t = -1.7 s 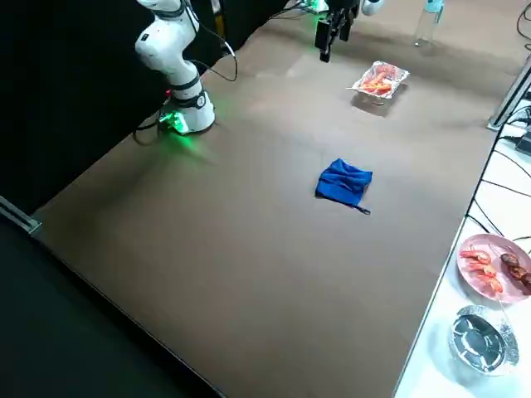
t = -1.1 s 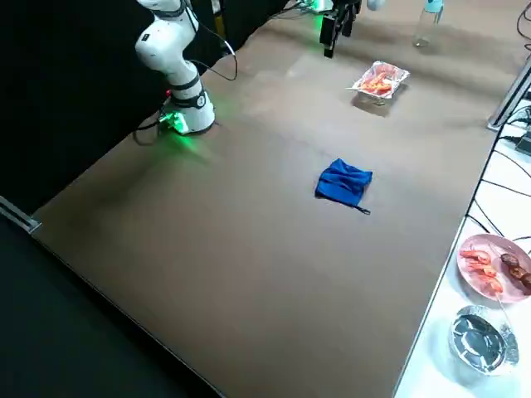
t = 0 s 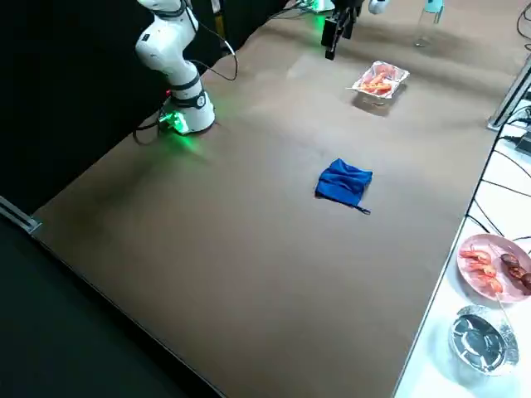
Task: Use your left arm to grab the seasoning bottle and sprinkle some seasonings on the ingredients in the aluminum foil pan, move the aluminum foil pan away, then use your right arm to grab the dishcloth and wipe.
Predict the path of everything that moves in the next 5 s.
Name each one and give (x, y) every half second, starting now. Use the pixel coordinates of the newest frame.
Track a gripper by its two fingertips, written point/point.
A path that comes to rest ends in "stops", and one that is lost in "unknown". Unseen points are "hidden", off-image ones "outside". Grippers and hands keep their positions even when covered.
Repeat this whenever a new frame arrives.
clear seasoning bottle with blue cap: (428, 22) (428, 22) (428, 22) (428, 22) (428, 22) (428, 22) (429, 21) (430, 18) (431, 15) (428, 11) (425, 6)
robot's left gripper: outside outside (447, 8)/(430, 2) (444, 14)/(427, 6) (444, 14)/(429, 7) (443, 14)/(429, 7) (442, 14)/(430, 8) (439, 13)/(435, 11) (444, 11)/(440, 9) (450, 1)/outside outside
robot's right gripper: (330, 58)/(345, 39) (339, 67)/(353, 48) (350, 81)/(359, 63) (354, 85)/(363, 66) (354, 100)/(365, 81) (346, 114)/(358, 94) stops

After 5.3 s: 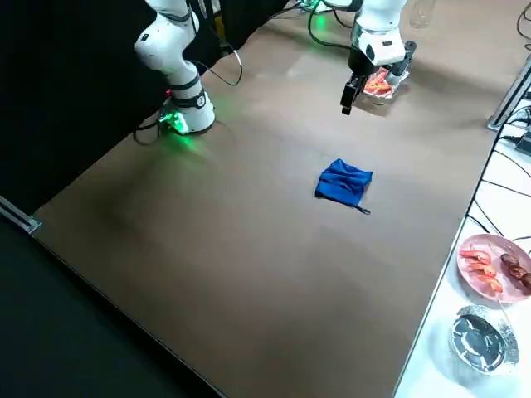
clear seasoning bottle with blue cap: (424, 3) (424, 2) (424, 3) (425, 16) (426, 28) (426, 37) (424, 40) (422, 43) (421, 47) (422, 48) (429, 34)
robot's left gripper: outside outside outside (437, 1)/outside (441, 11)/(435, 10) (435, 23)/(430, 23) (434, 25)/(429, 24) (432, 27)/(427, 26) (430, 34)/(425, 33) stops

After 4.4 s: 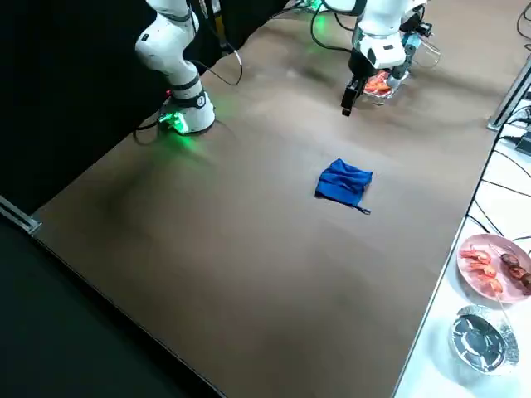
clear seasoning bottle with blue cap: (421, 51) (427, 36) (434, 22) (441, 9) (443, 1) (442, 8) (440, 15) (438, 21) (433, 24) stops
robot's left gripper: (429, 35)/(425, 34) (429, 33)/(424, 32) (439, 16)/(434, 15) outside outside outside (449, 10)/(445, 9) (446, 16)/(442, 14) (442, 19)/(437, 17) (454, 14)/(438, 9) outside
robot's right gripper: (346, 114)/(358, 94) (346, 114)/(358, 94) (347, 114)/(358, 94) (346, 114)/(358, 94) (346, 114)/(358, 94) (346, 114)/(358, 94) (346, 114)/(357, 94) (345, 115)/(356, 95) (343, 119)/(353, 98) (346, 151)/(356, 131) (344, 180)/(353, 161)

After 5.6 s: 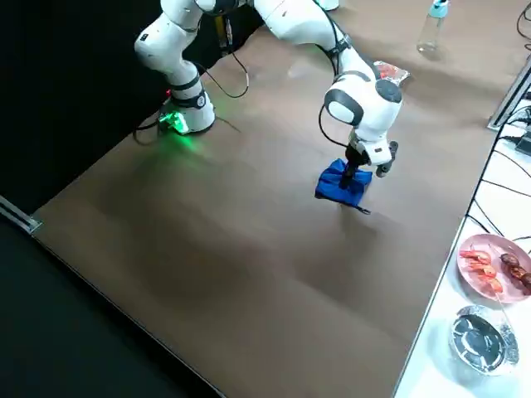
aluminum foil pan with shrimp: (380, 82) (380, 82) (380, 82) (377, 81) (369, 79) (360, 77) (345, 74) (323, 69) stops
blue dishcloth: (344, 184) (342, 183) (340, 182) (341, 174) (348, 156) (355, 137) (361, 119) (364, 106) (372, 100) (376, 96) (376, 92)
robot's left gripper: outside (416, 19)/(419, 6) (404, 46)/(409, 35) (390, 75)/(393, 65) (379, 69)/(381, 65) (374, 67)/(375, 65) (345, 57)/(347, 55) (329, 52)/(331, 51) (329, 55)/(335, 47) (383, 34)/(387, 23) outside
robot's right gripper: (343, 187)/(350, 171) (343, 189)/(347, 179) (342, 183)/(343, 180) (341, 172)/(342, 169) (353, 133)/(354, 130) (359, 122)/(360, 119) (360, 120)/(362, 117) (366, 99)/(367, 97) (376, 89)/(378, 87) (370, 100)/(372, 98) (370, 97)/(372, 96)

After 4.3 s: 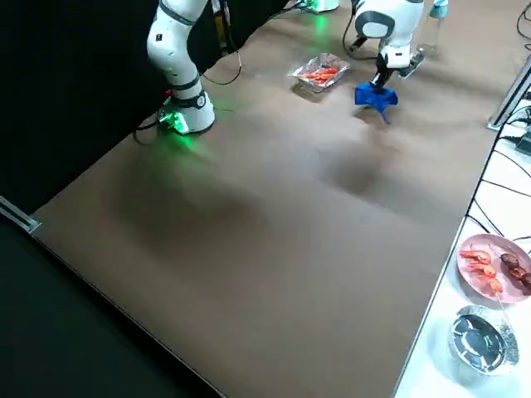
blue dishcloth: (376, 97) (376, 94) (376, 91) (374, 97) (371, 105) (372, 109) (387, 96) (381, 97) (374, 99) (367, 103) (361, 120)
robot's left gripper: (351, 51)/(357, 40) (407, 10)/outside outside outside outside outside stops
robot's right gripper: (376, 93)/(378, 92) (365, 102)/(367, 100) (375, 90)/(377, 88) (376, 86)/(379, 84) (368, 104)/(370, 102) (371, 110)/(373, 108) (387, 95)/(389, 94) (388, 94)/(390, 92) (378, 109)/(380, 108) (369, 93)/(371, 92) (364, 111)/(366, 108)

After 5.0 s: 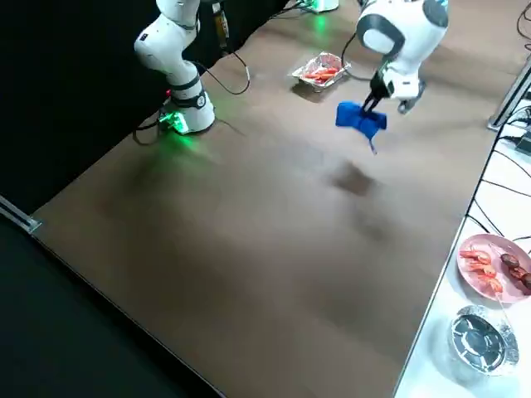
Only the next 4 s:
blue dishcloth: (361, 120) (350, 147) (338, 174) (329, 196) stops
robot's right gripper: (364, 111)/(366, 108) (341, 170)/(343, 167) (335, 188)/(337, 185) (333, 193)/(341, 178) (346, 174)/(356, 154) (348, 114)/(357, 92) (336, 65)/(346, 45) (328, 54)/(338, 35) (323, 54)/(334, 36)

